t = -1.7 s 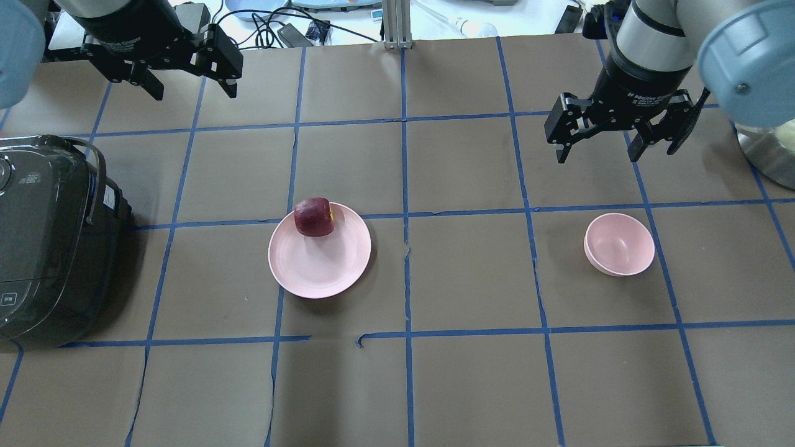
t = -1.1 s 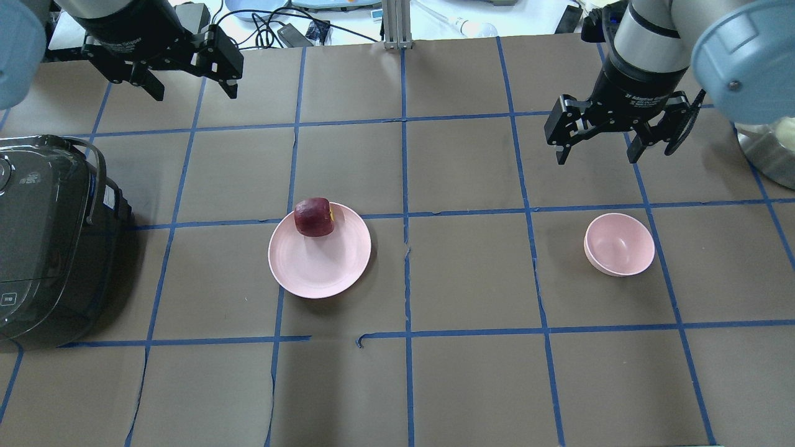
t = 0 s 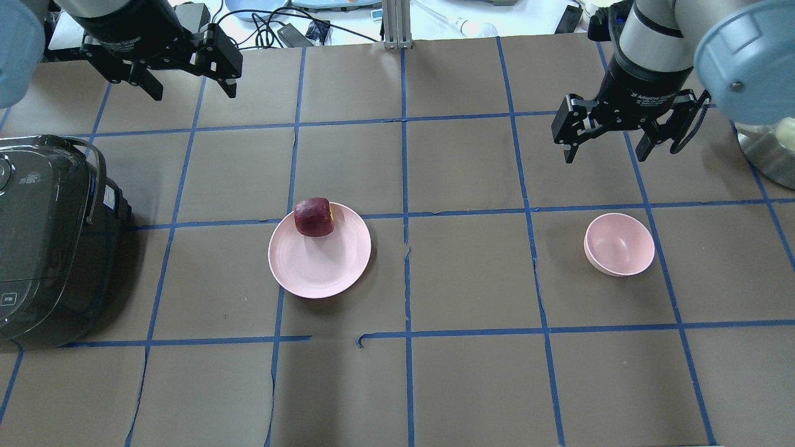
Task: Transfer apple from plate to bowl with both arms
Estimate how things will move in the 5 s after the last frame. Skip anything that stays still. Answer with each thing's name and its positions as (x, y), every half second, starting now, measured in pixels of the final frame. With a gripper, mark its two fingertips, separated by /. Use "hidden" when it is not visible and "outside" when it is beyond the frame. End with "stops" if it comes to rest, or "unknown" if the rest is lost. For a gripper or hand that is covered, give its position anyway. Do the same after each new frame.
robot's left gripper: (165, 96)/(232, 92) (164, 96)/(232, 92) (165, 97)/(232, 93) (180, 115)/(245, 108) (249, 150)/(304, 143) (280, 180)/(328, 174) (288, 188)/(334, 181) (291, 198)/(335, 191) (293, 207)/(336, 200) (294, 216)/(337, 208) (297, 220)/(338, 213)
robot's right gripper: (570, 158)/(636, 157) (575, 159)/(641, 156) (574, 161)/(641, 159) (573, 162)/(639, 160) (572, 161)/(637, 159) (572, 160)/(637, 158) (576, 161)/(641, 158) (589, 161)/(652, 156) (629, 172)/(684, 167) (636, 196)/(681, 188) (623, 215)/(663, 205)

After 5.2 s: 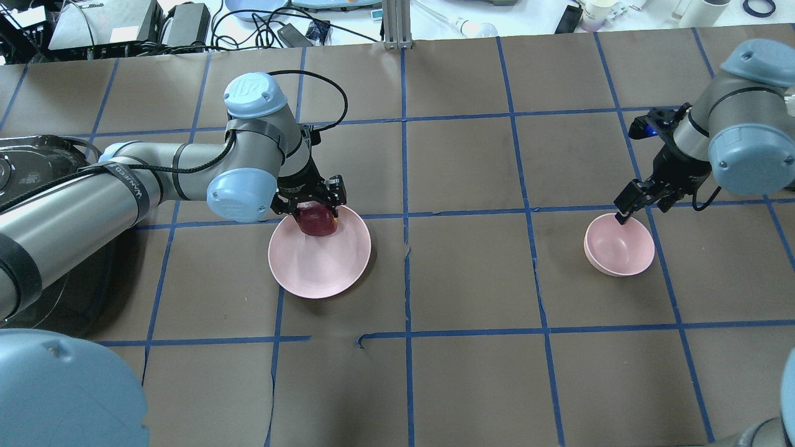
dark red apple: (316, 217) (312, 215) (299, 210) (292, 206) (288, 200) (282, 198) (276, 197) (270, 197) (268, 196) (281, 191) (338, 173)
small pink bowl: (619, 245) (619, 245) (619, 245) (615, 239) (608, 233) (557, 222) (508, 217) (483, 225) (476, 230) stops
robot's left gripper: (299, 219)/(337, 213) (299, 218)/(332, 213) (283, 212)/(317, 206) (277, 210)/(312, 203) (273, 203)/(309, 196) (268, 201)/(304, 194) (259, 200)/(295, 194) (255, 201)/(291, 195) (253, 200)/(290, 194) (261, 196)/(297, 189) (315, 181)/(349, 167)
robot's right gripper: (621, 219)/(660, 208) (621, 228)/(658, 219) (622, 238)/(648, 232) (634, 235)/(636, 235) (629, 231)/(630, 231) (583, 223)/(585, 223) (525, 212)/(527, 212) (503, 222)/(505, 222) (497, 231)/(508, 230) (491, 214)/(533, 210) (521, 178)/(573, 173)

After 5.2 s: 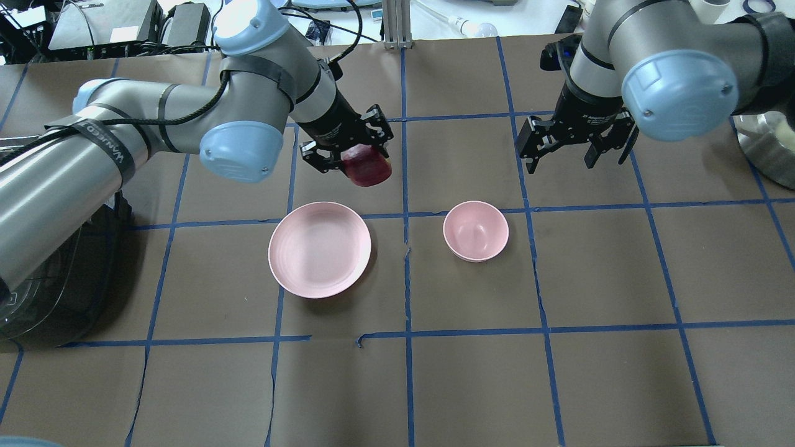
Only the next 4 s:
dark red apple: (366, 164) (423, 188) (460, 210) (470, 224) (467, 232) (472, 230) stops
robot's left gripper: (349, 174)/(383, 157) (413, 192)/(447, 174) (441, 214)/(474, 198) (454, 226)/(487, 211) (450, 223)/(495, 204) (410, 198)/(458, 184) (294, 159)/(348, 150) (201, 128)/(266, 126) (163, 113)/(230, 111)
robot's right gripper: (531, 169)/(585, 165) (548, 153)/(605, 149) (561, 147)/(619, 144) (570, 146)/(628, 144) (571, 149)/(629, 148) (574, 138)/(634, 135) (557, 134)/(620, 136) (543, 139)/(607, 140) (543, 140)/(607, 141)

